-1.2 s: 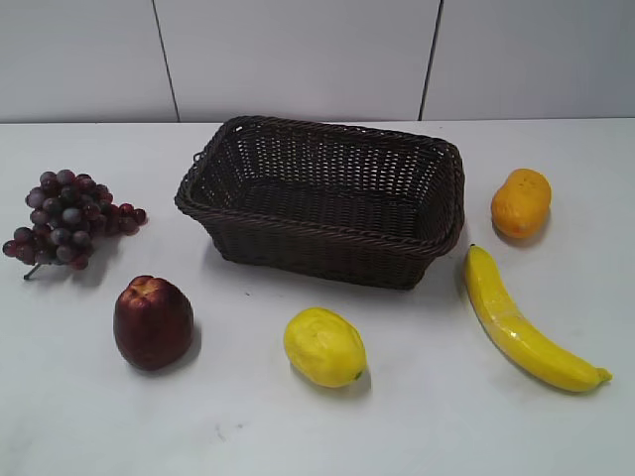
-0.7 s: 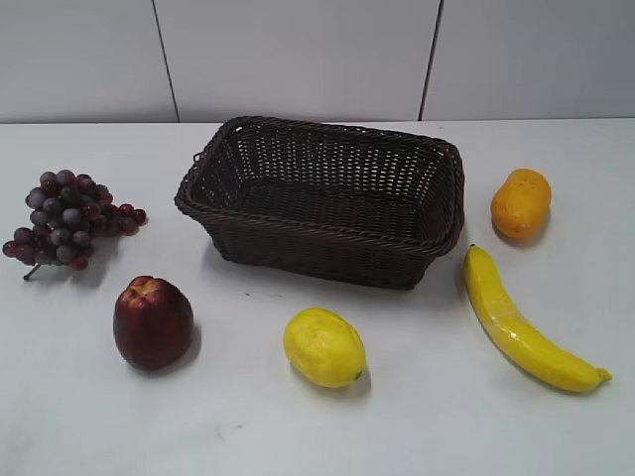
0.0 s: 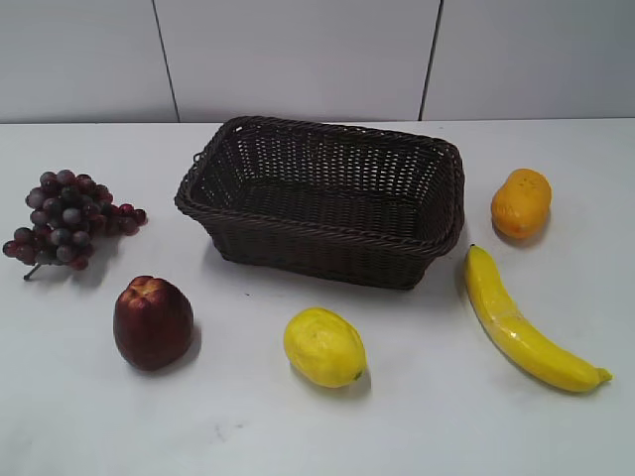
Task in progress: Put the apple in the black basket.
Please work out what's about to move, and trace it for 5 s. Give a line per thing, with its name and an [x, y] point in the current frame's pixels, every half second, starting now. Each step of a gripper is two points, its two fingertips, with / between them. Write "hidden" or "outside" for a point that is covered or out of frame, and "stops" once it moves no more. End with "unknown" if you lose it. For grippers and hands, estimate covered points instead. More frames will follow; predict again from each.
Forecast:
dark red apple: [153, 323] [153, 323] [153, 323] [152, 322] [160, 277] [227, 102] [284, 145] [296, 170] [308, 195] [311, 201] [311, 201]
robot's left gripper: outside outside/[27, 246] [102, 268]/[149, 298] [129, 285]/[173, 316] [135, 284]/[174, 311] [193, 90]/[240, 103] [264, 129]/[307, 138] [292, 191]/[332, 206] [292, 143]/[339, 159] [196, 62]/[248, 84] outside/[42, 102]

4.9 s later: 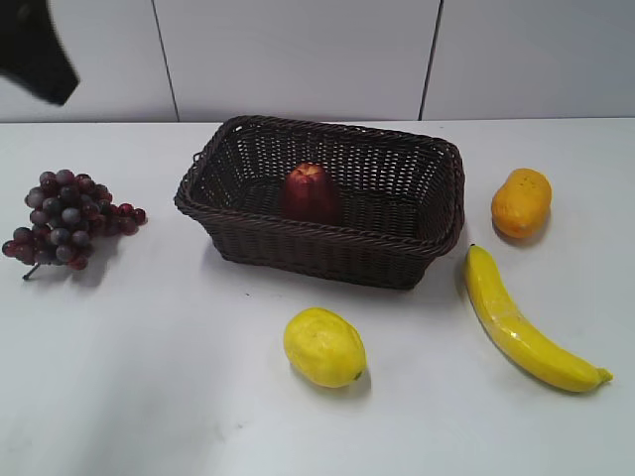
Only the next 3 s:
robot's left gripper: [42, 30]/[105, 58] outside outside outside outside outside outside

